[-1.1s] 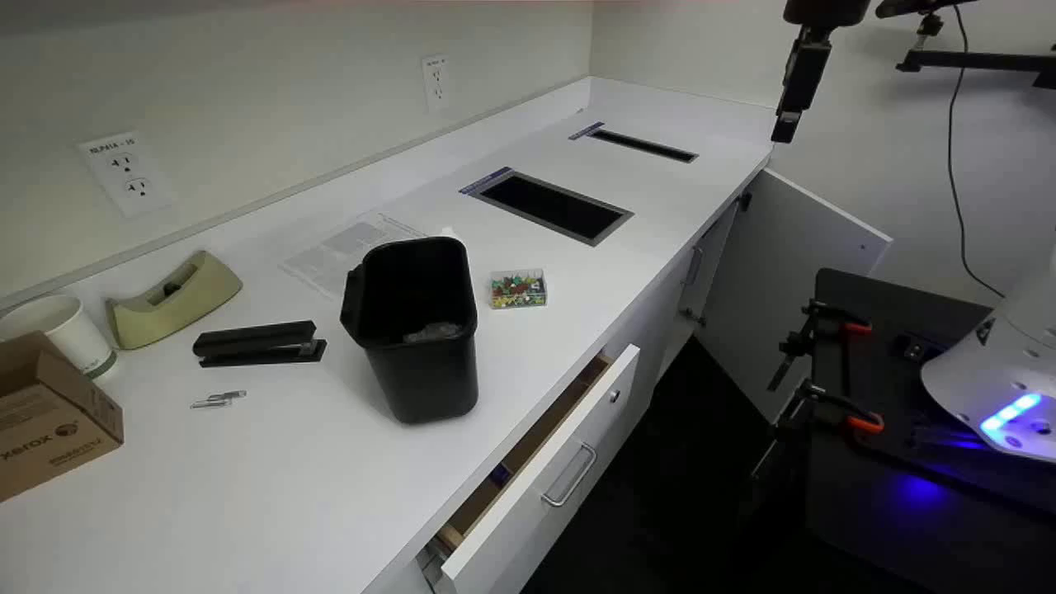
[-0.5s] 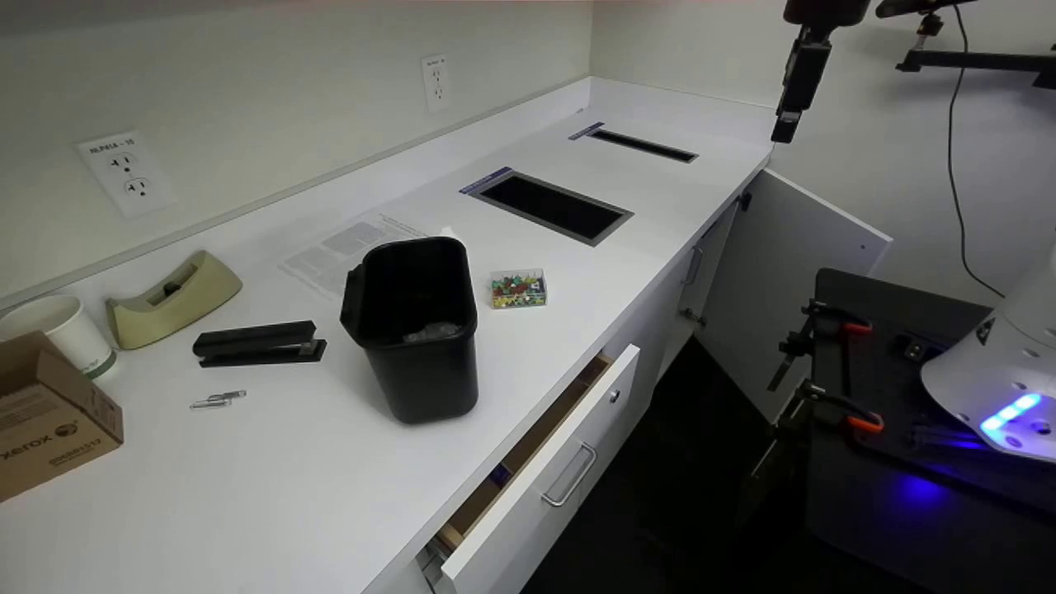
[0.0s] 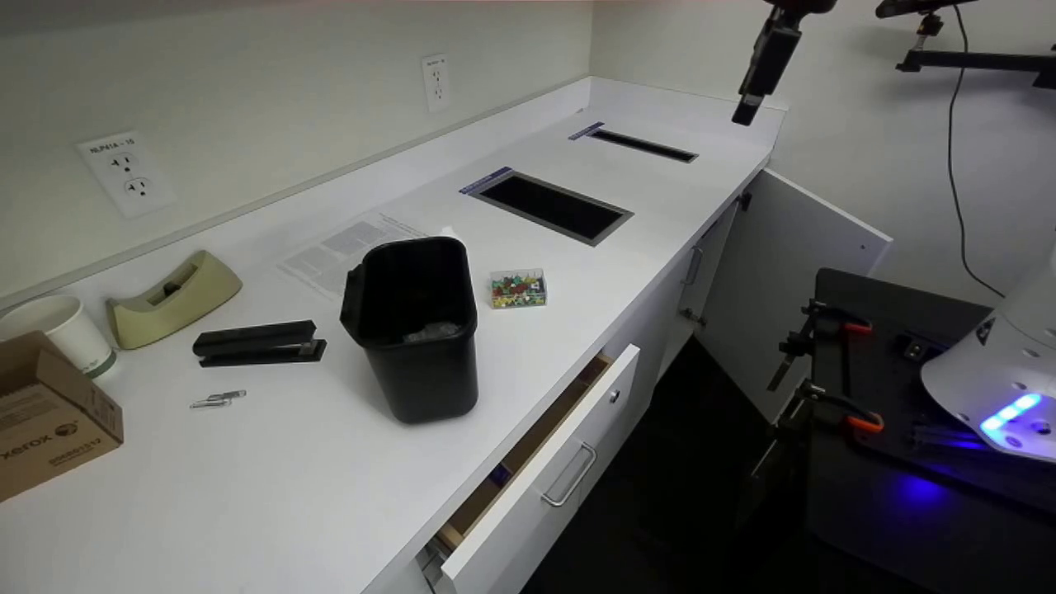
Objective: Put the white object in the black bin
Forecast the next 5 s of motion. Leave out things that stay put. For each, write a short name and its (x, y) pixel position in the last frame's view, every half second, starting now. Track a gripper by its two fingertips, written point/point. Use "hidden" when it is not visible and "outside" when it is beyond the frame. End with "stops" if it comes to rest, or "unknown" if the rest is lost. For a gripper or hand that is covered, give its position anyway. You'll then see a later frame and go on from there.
crumpled white paper: (431, 256) (431, 256) (431, 256) (431, 256) (431, 256) hidden hidden hidden hidden hidden (419, 175)
gripper: (742, 94)/(738, 121) (623, 97)/(614, 125) (580, 127)/(570, 155) (556, 132)/(545, 159) (499, 161)/(485, 188) (473, 201)/(460, 228) (461, 221)/(449, 247) (453, 235)/(448, 245) (447, 237)/(447, 238) (427, 207)/(427, 208) (441, 154)/(441, 155)

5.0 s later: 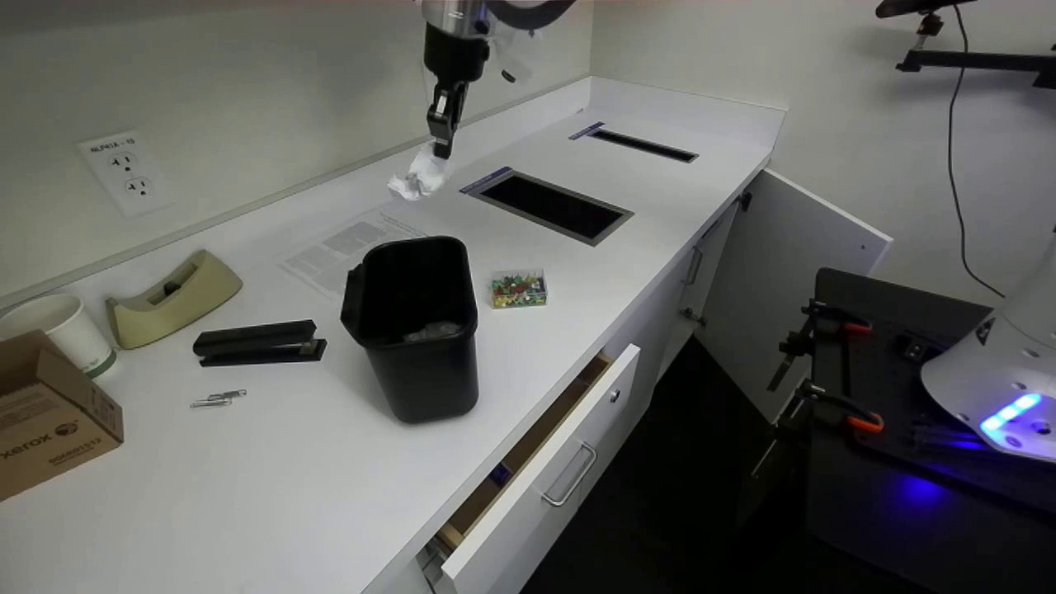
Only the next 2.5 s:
crumpled white paper: (419, 175) (449, 190) (479, 206) (495, 228) (456, 280) (424, 322)
gripper: (441, 154)/(441, 155) (492, 136)/(492, 137) (546, 161)/(546, 162) (483, 183)/(484, 184) (436, 208)/(437, 208) (415, 218)/(426, 234)

